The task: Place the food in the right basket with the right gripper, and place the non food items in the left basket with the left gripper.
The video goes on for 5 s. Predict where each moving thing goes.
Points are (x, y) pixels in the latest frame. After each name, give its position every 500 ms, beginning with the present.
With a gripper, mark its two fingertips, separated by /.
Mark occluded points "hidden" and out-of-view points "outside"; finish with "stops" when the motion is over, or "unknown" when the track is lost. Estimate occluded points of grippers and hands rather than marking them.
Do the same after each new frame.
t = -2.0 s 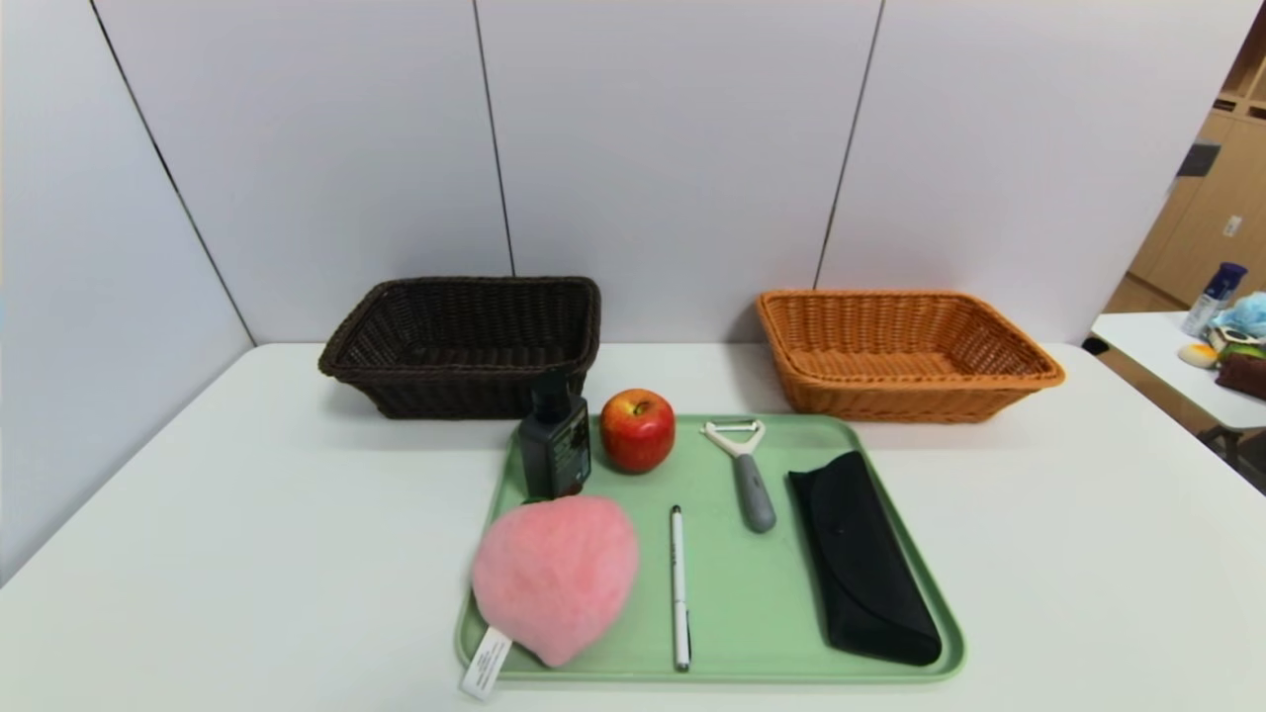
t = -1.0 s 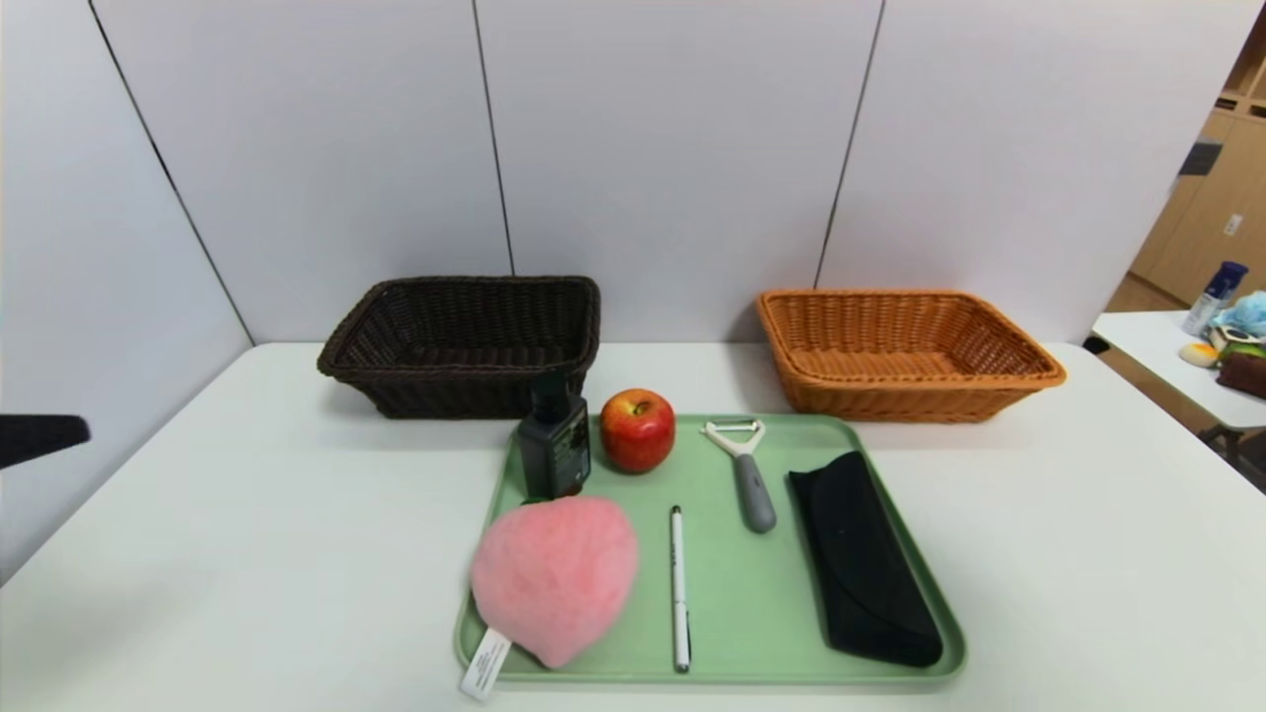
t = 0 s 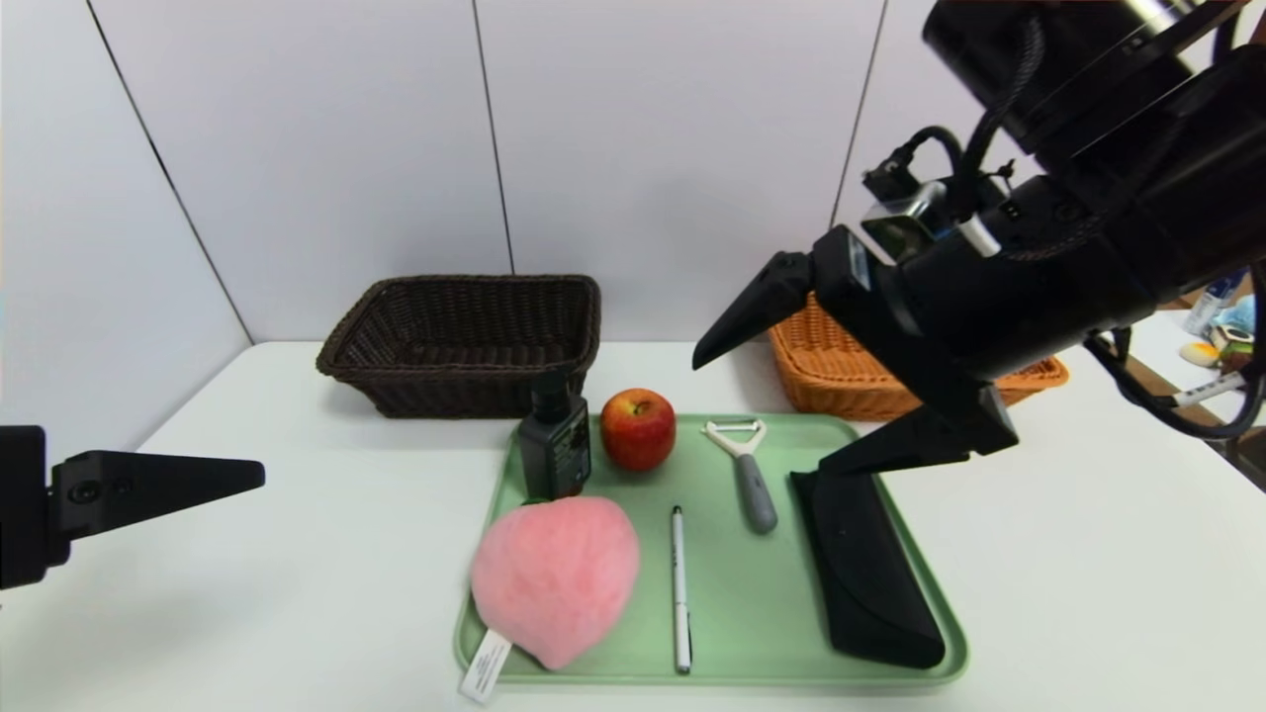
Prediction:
pink plush peach: (556, 576) (556, 576) (556, 576) (556, 576) (550, 581) (538, 584) (536, 585) (552, 577) (666, 496) (860, 323) (919, 244)
left gripper: (265, 473)/(229, 467) (206, 517)/(170, 512) (172, 534)/(134, 530) (180, 537)/(141, 533) (196, 540)/(156, 536) (204, 548)/(162, 544) (202, 554)/(160, 550) (195, 564)/(152, 560) (189, 573)/(145, 569) (188, 576)/(144, 572) (177, 584)/(119, 582)
right gripper: (694, 362)/(821, 469) (606, 406)/(730, 499) (552, 443)/(675, 544) (534, 492)/(651, 574) (520, 532)/(637, 605) (502, 533)/(610, 606) (524, 546)/(597, 589) (552, 538)/(612, 575) (661, 458)/(732, 500) (853, 296)/(921, 337) (914, 225)/(965, 261)

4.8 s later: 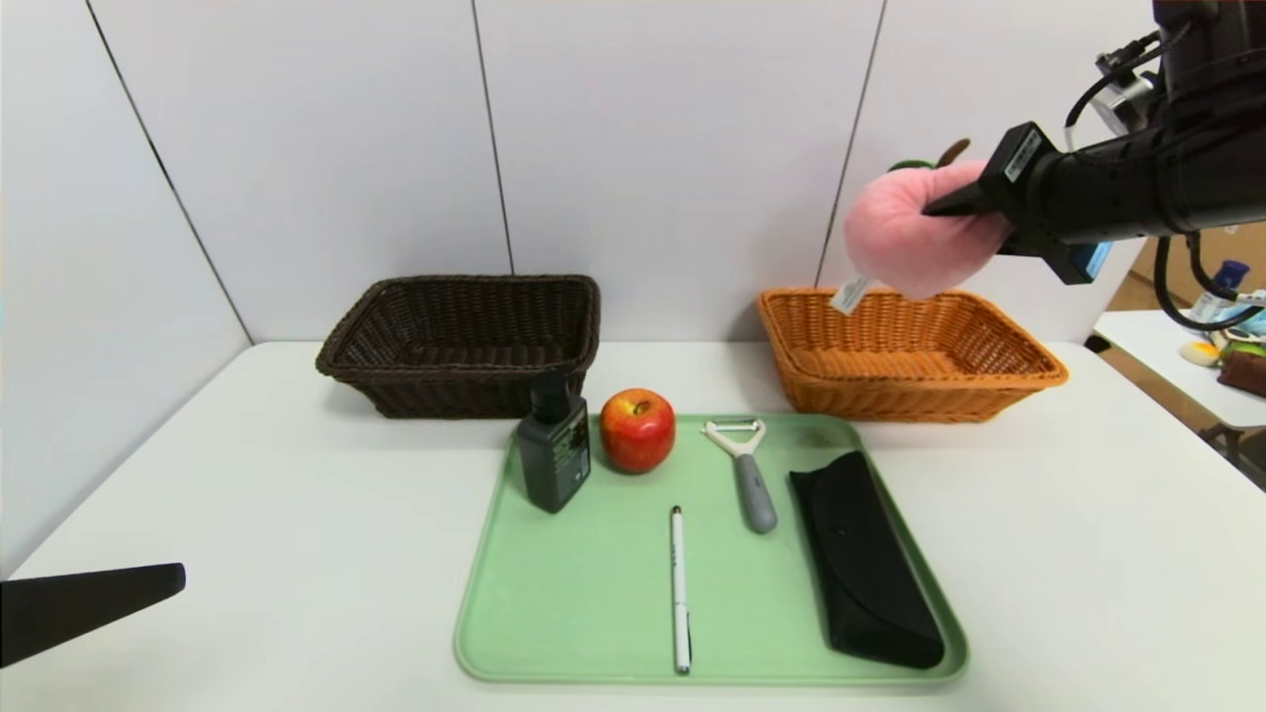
pink plush peach: (926, 227) (909, 270) (894, 309) (890, 331) (924, 337) stops
left gripper: (186, 578)/(140, 574) (163, 594)/(87, 595) (143, 610)/(42, 614) (144, 613)/(43, 617) (204, 595)/(111, 592) (344, 551)/(256, 535) (496, 509)/(411, 476) (552, 525)/(465, 490) (580, 493)/(491, 462) (598, 467)/(511, 441) (605, 462)/(519, 435)
right gripper: (924, 210)/(975, 243) (900, 249)/(949, 287) (879, 284)/(928, 325) (871, 290)/(943, 332) (897, 231)/(965, 289) (901, 227)/(959, 266) (895, 250)/(942, 260) (876, 303)/(912, 313) (876, 327)/(910, 335) (876, 343)/(910, 351) (878, 352)/(911, 360)

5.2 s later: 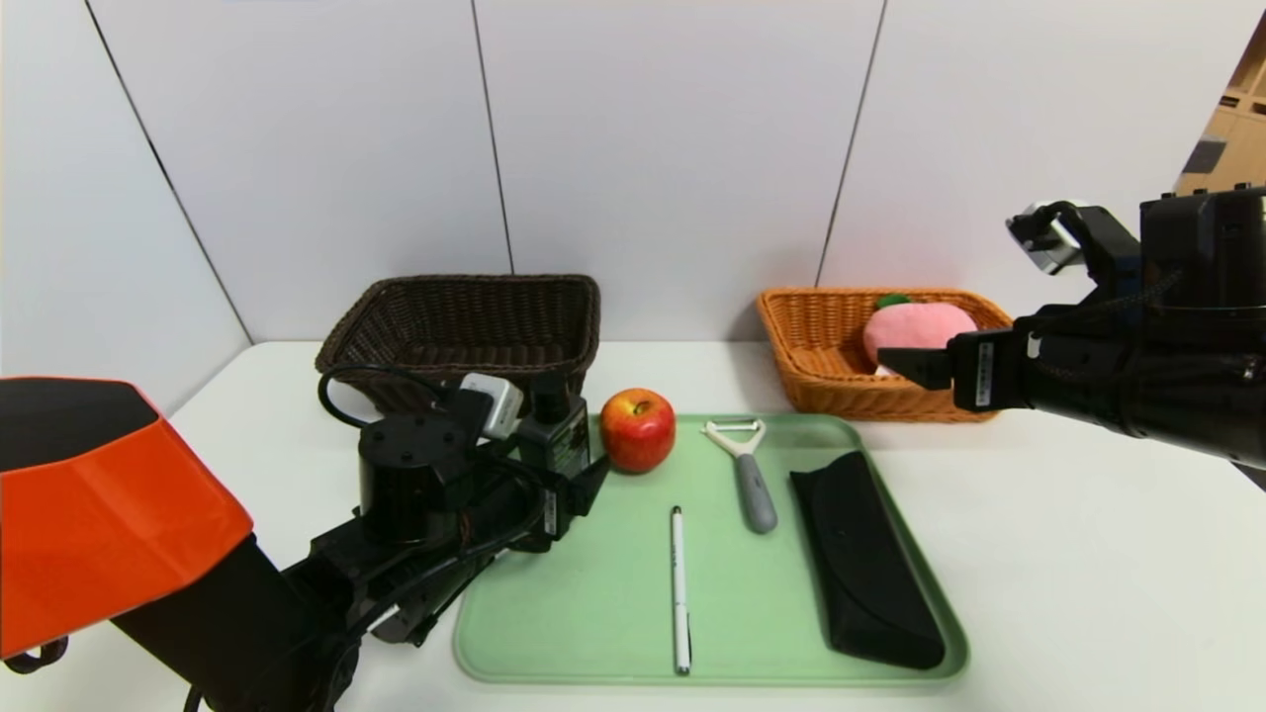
dark pump bottle: (554, 447) (554, 447) (554, 445) (546, 437) (550, 416) (481, 300) (402, 230) (402, 280) (409, 308) (421, 323) (427, 330)
left gripper: (607, 461)/(522, 433) (608, 462)/(524, 433) (594, 455)/(528, 437) (582, 450)/(523, 436) (590, 438)/(526, 424) (524, 329)/(464, 324) (442, 253)/(393, 252) (437, 289)/(395, 284) (441, 312)/(403, 303) (450, 326)/(399, 302) (441, 255)/(389, 238)
right gripper: (878, 356)/(912, 364) (882, 362)/(916, 370) (882, 370)/(916, 378) (883, 372)/(917, 380) (886, 378)/(920, 386) (888, 382)/(922, 390) (888, 383)/(922, 391) (888, 387)/(922, 395) (887, 392)/(920, 400) (882, 396)/(916, 404) (867, 335)/(901, 343)

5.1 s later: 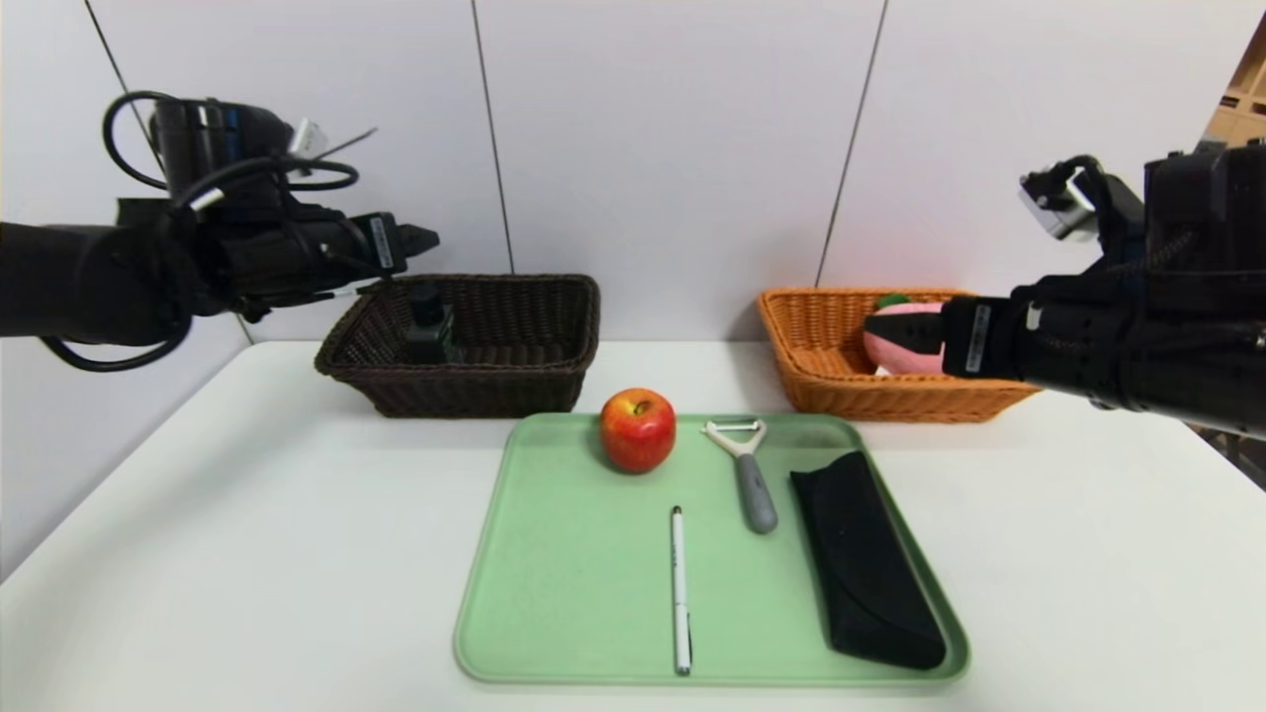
red apple: (637, 429) (637, 429) (637, 429) (637, 429) (637, 429) (637, 429) (637, 429) (642, 427) (650, 408) (712, 327) (872, 253)
left gripper: (439, 239)/(388, 225) (338, 286)/(288, 273) (245, 398)/(214, 396) (221, 430)/(189, 431) (206, 447)/(175, 449) (212, 452)/(179, 454) (224, 451)/(190, 453) (238, 451)/(205, 453) (244, 453)/(210, 455) (247, 454)/(214, 456) (257, 451)/(224, 453)
right gripper: (864, 322)/(898, 330) (738, 300)/(776, 288) (595, 384)/(645, 360) (572, 410)/(631, 381) (571, 424)/(635, 393) (579, 427)/(645, 397) (593, 432)/(656, 402) (612, 435)/(661, 405) (619, 412)/(669, 385) (676, 320)/(730, 304) (831, 237)/(888, 233)

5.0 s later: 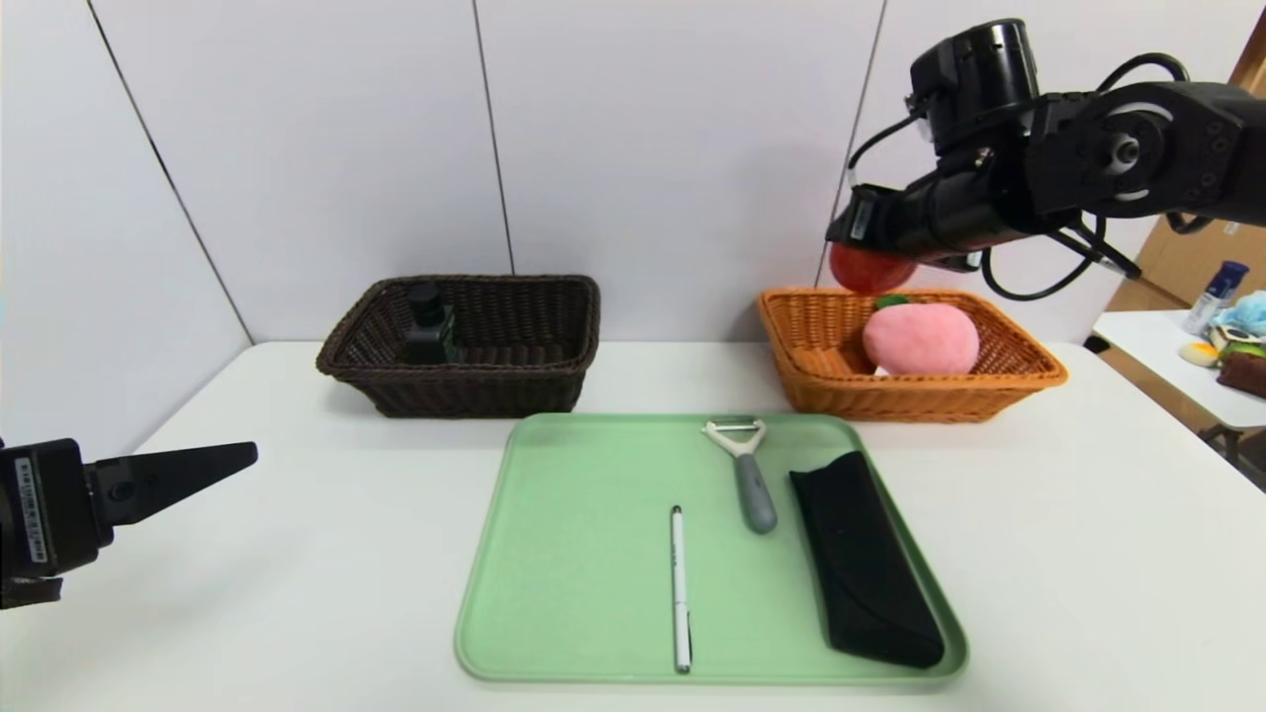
red apple: (872, 253) (864, 299) (853, 332) (840, 345) (836, 356) (835, 356) hidden hidden hidden (835, 356) (835, 356)
left gripper: (257, 451)/(224, 453) (257, 450)/(224, 452) (255, 450)/(221, 452) (247, 454)/(213, 456) (237, 463)/(191, 465) (221, 492)/(108, 500) (204, 508)/(84, 516) (202, 516)/(82, 522) (211, 521)/(92, 526) (219, 522)/(102, 525) (221, 520)/(104, 521)
right gripper: (831, 237)/(888, 233) (828, 284)/(885, 279) (824, 306)/(887, 305) (816, 295)/(900, 307) (788, 322)/(906, 344) (687, 463)/(830, 489) (649, 537)/(782, 561) (646, 555)/(775, 572) (723, 529)/(862, 541) (801, 519)/(948, 528) (814, 542)/(959, 555)

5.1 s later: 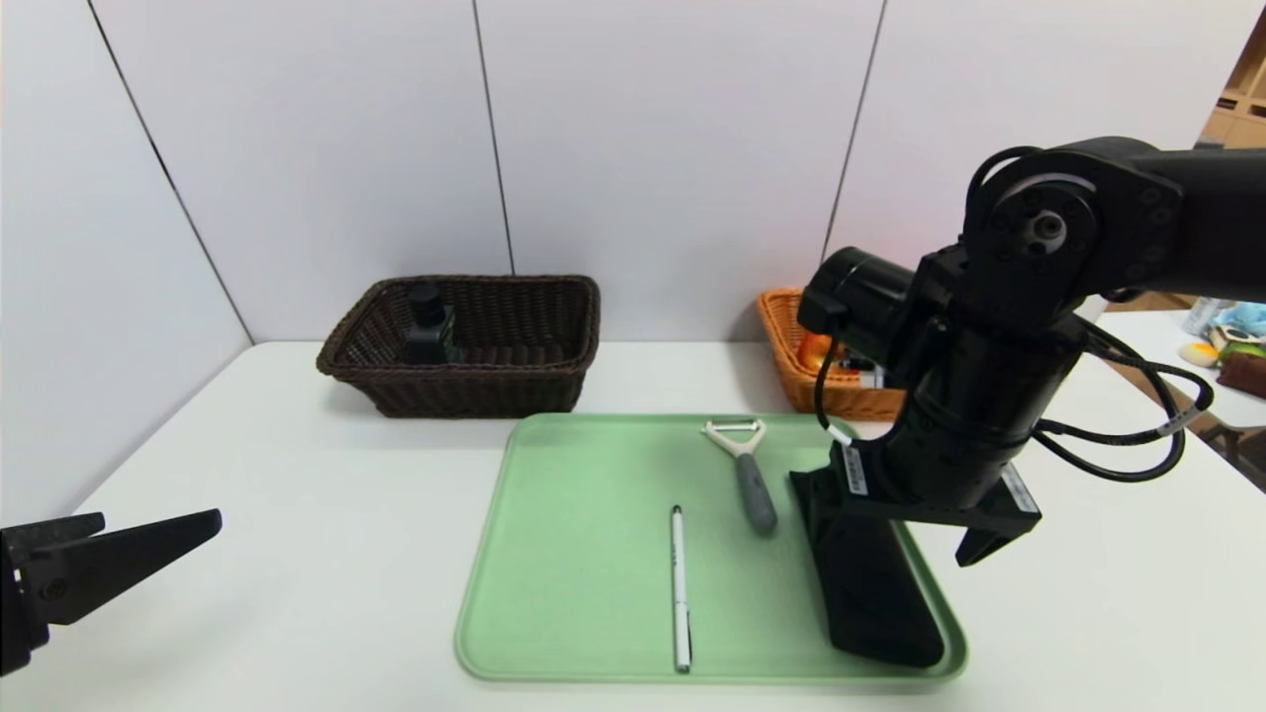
black glasses case: (864, 560) (864, 560) (864, 560) (864, 560) (864, 560) (867, 556) (870, 552) (856, 450) (815, 305) (646, 106) (583, 170)
left gripper: (222, 520)/(105, 520) (209, 528)/(92, 527) (201, 530)/(85, 528) (200, 529)/(83, 528) (200, 527)/(83, 527) (197, 528)/(81, 527) (194, 530)/(77, 528) (187, 536)/(70, 533) (180, 546)/(61, 542) (172, 545)/(52, 539) (178, 587)/(55, 578)
right gripper: (817, 548)/(961, 562) (804, 547)/(939, 563) (799, 553)/(929, 569) (796, 556)/(925, 572) (798, 560)/(918, 573) (812, 559)/(907, 569) (829, 556)/(894, 562) (822, 456)/(880, 452) (791, 309)/(837, 293) (620, 128)/(657, 128) (558, 194)/(589, 196)

